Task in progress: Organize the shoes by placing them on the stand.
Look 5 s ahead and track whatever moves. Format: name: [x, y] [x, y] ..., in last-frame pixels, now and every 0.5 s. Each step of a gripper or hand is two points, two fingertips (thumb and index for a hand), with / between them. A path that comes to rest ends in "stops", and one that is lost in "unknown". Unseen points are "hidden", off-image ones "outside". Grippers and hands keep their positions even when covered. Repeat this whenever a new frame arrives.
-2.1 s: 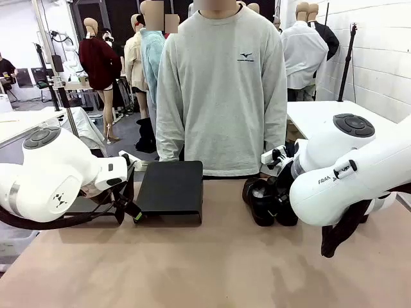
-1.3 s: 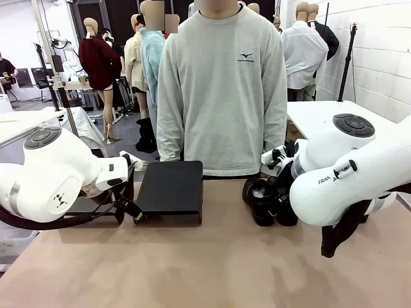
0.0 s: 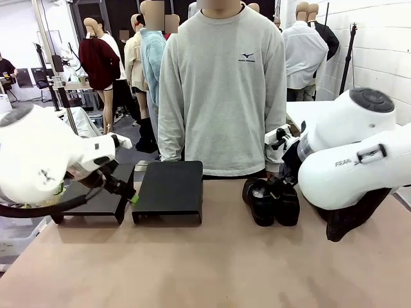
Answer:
black shoe with white stuffing: [259, 201] [259, 201] [259, 201] [257, 199] [244, 187] [227, 142] [221, 129] [217, 128] [215, 128] [218, 132] [218, 136]
hand on the right: [268, 176]/[270, 182] [268, 176]/[270, 182] [267, 176]/[270, 182] [251, 167]/[248, 174] [236, 156]/[239, 165] [231, 125]/[229, 138] [232, 117]/[225, 132] [229, 116]/[222, 132] [227, 116]/[220, 132] [227, 116]/[223, 132] [229, 116]/[226, 132]
robot's left gripper: [134, 199]/[114, 189] [103, 173]/[87, 167] [95, 168]/[80, 163] stops
robot's right gripper: [296, 179]/[274, 194] [329, 156]/[307, 169] [355, 142]/[332, 152] [358, 142]/[336, 151] stops

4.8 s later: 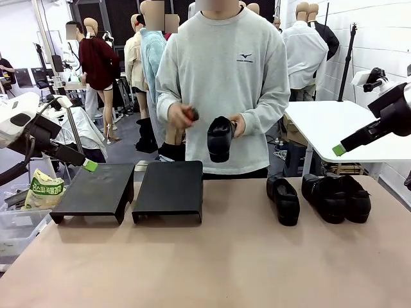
red-brown shoe brush: [189, 115] [214, 110] [205, 114] [207, 114] [200, 108] [216, 111] [210, 114] [207, 111] [214, 113] [214, 111] [217, 113]
hand on the left: [191, 107]/[191, 122] [218, 100]/[222, 108] [213, 100]/[221, 105] [209, 102]/[215, 110] [209, 93]/[208, 104] [224, 101]/[229, 110] [215, 104]/[217, 114] [216, 99]/[219, 107] [223, 103]/[227, 109] [222, 98]/[224, 104] [224, 102]/[229, 109]
robot's right gripper: [359, 141]/[336, 151] [359, 141]/[336, 151] [359, 141]/[336, 151] [347, 152]/[324, 160] [337, 171]/[312, 180] [336, 182]/[311, 188] [330, 192]/[305, 195] [330, 193]/[305, 195] [331, 201]/[306, 203] [328, 204]/[312, 205] [323, 206]/[320, 207]

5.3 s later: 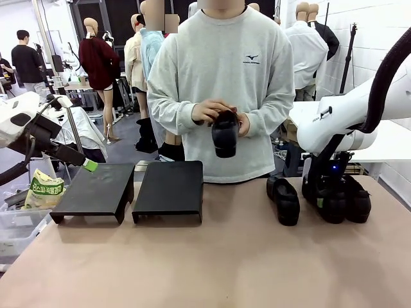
black shoe with white stuffing: [225, 133] [228, 137] [229, 112] [226, 110] [224, 109] [222, 108] [228, 111] [230, 112] [225, 113] [214, 112] [213, 114]
black leather dress shoe: [325, 198] [329, 185] [331, 176] [304, 193] [277, 210] [250, 228] [237, 244] [229, 254] [225, 259] stops
red-brown shoe brush: [219, 114] [222, 114] [204, 111] [204, 108] [205, 105] [205, 102] [212, 102] [215, 102] [210, 100] [206, 95] [223, 95]
hand on the left: [225, 105]/[232, 112] [228, 105]/[236, 113] [198, 107]/[205, 116] [199, 101]/[206, 110] [200, 95]/[207, 104] [201, 89]/[208, 98] [214, 89]/[220, 98] [218, 90]/[223, 99] [210, 89]/[215, 100] [206, 86]/[213, 99] [228, 87]/[237, 98]
hand on the right: [236, 116]/[232, 133] [238, 116]/[234, 133] [241, 110]/[232, 128] outside outside outside [242, 105]/[236, 120] [242, 106]/[235, 121] [238, 106]/[232, 121] [230, 104]/[227, 119] [231, 107]/[226, 121]
robot's right gripper: [322, 206]/[320, 207] [323, 191]/[322, 191] [321, 182]/[320, 182] [321, 190]/[320, 190] [285, 203]/[283, 204] [236, 236]/[234, 237] [222, 259]/[220, 259] [215, 268]/[211, 268] [219, 265]/[196, 264] [223, 250]/[187, 248] [225, 249]/[189, 248]

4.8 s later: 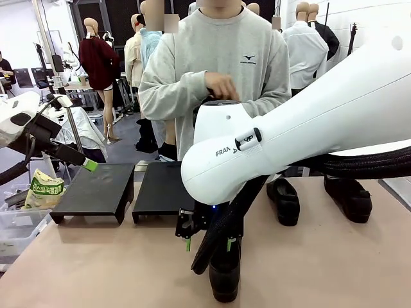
black shoe with white stuffing: [213, 114] [213, 114] [212, 115] [211, 116] [212, 116] [209, 105] [213, 101] [213, 100] [214, 98] [216, 95] [217, 93]
red-brown shoe brush: [223, 96] [223, 94] [225, 95] [227, 96] [228, 96] [198, 91] [196, 107] [192, 101] [196, 101] [206, 110] [212, 117]
hand on the left: [228, 88]/[237, 100] [229, 85]/[238, 96] [231, 87]/[239, 99] [232, 89]/[240, 103] [234, 89]/[241, 103] [196, 80]/[203, 87] [190, 95]/[194, 105] [183, 91]/[188, 98] [188, 93]/[195, 100] [200, 106]/[211, 114] [207, 116]/[221, 124]
hand on the right: [231, 107]/[226, 121] outside outside [234, 109]/[225, 121] [236, 108]/[226, 121] [233, 101]/[225, 115] [236, 101]/[227, 115] [237, 101]/[227, 114] [239, 101]/[229, 114] stops
robot's left gripper: [94, 168]/[79, 162] [94, 168]/[79, 162] [94, 168]/[79, 162] [94, 168]/[79, 162] [120, 168]/[104, 159] [168, 201]/[145, 191] [181, 218]/[156, 208] [191, 232]/[160, 225] [205, 254]/[169, 249] [223, 243]/[188, 246] [223, 257]/[189, 259]
robot's right gripper: [225, 249]/[189, 248] [225, 244]/[189, 243] [284, 209]/[247, 210] [362, 221]/[324, 223] [365, 221]/[327, 223] stops

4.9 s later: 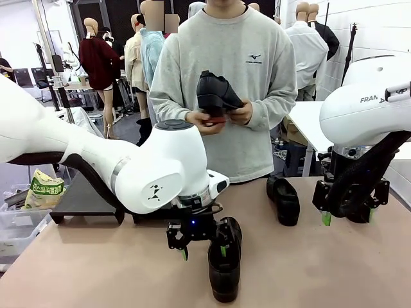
black shoe with white stuffing: [217, 93] [216, 92] [216, 92] [219, 98] [223, 108] [227, 117] [226, 116] [225, 119] [230, 127] [239, 161] [247, 195]
black leather dress shoe: [225, 259] [225, 259] [225, 259] [223, 251] [220, 237] [216, 223] [131, 190] [86, 176] [81, 173] [77, 173] [75, 173]
red-brown shoe brush: [214, 117] [202, 116] [194, 111] hidden hidden hidden hidden hidden hidden hidden hidden
hand on the left: [209, 117]/[223, 124] [197, 115]/[212, 121] [186, 110]/[203, 118] outside outside outside outside outside outside outside outside
hand on the right: [241, 101]/[229, 112] [240, 101]/[226, 112] [241, 101]/[226, 112] [241, 103]/[228, 116] [241, 107]/[230, 121] [240, 110]/[232, 127] [239, 109]/[232, 126] [237, 111]/[230, 128] [242, 115]/[236, 131] [242, 142]/[244, 155] [241, 171]/[252, 179]
robot's left gripper: [223, 253]/[188, 255] [226, 265]/[192, 266] [224, 270]/[205, 271] [218, 273]/[215, 273] [220, 274]/[219, 274] [215, 246]/[213, 246] [108, 207]/[107, 207] [55, 183]/[54, 182] [56, 185]/[55, 184] [54, 182]/[53, 182] [58, 185]/[57, 185]

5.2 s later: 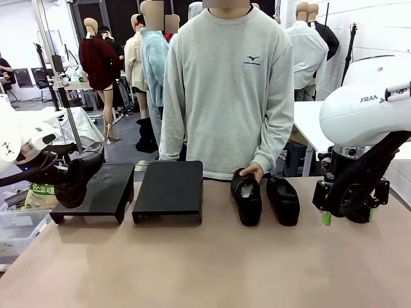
hand on the right: [240, 174]/[252, 182] [241, 179]/[253, 184] [242, 180]/[251, 183] [243, 175]/[239, 177] outside outside outside outside outside [264, 176]/[266, 182] [266, 174]/[265, 180]
robot's left gripper: [62, 187]/[61, 187] [60, 193]/[59, 193] [61, 192]/[60, 192] [62, 185]/[60, 185] [63, 189]/[62, 190] [64, 191]/[62, 191] [63, 189]/[52, 190] [63, 170]/[39, 169] [64, 168]/[35, 166] [64, 168]/[36, 166] [79, 140]/[51, 140]

